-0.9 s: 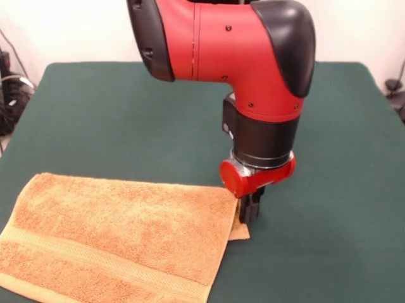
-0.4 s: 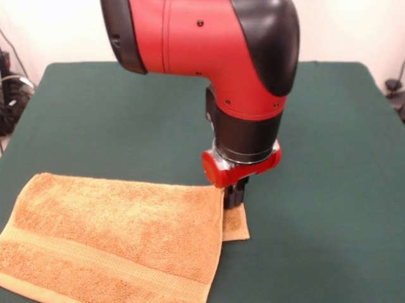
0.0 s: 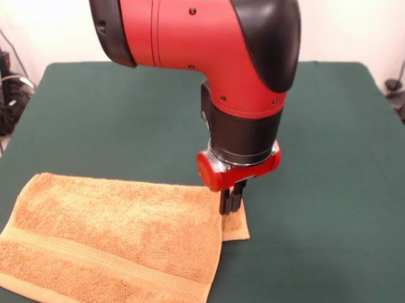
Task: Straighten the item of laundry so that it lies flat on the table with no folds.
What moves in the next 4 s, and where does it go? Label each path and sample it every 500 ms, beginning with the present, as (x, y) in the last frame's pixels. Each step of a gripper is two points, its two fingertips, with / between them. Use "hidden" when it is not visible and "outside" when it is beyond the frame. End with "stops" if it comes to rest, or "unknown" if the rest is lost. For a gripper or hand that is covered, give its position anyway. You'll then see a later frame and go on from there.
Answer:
gripper: (234, 206)/(234, 206) (231, 218)/(231, 218) (230, 231)/(230, 231) (246, 225)/(223, 234) (249, 226)/(224, 235) (249, 222)/(223, 232) (246, 213)/(220, 223) (261, 229)/(233, 240) (264, 228)/(237, 240)

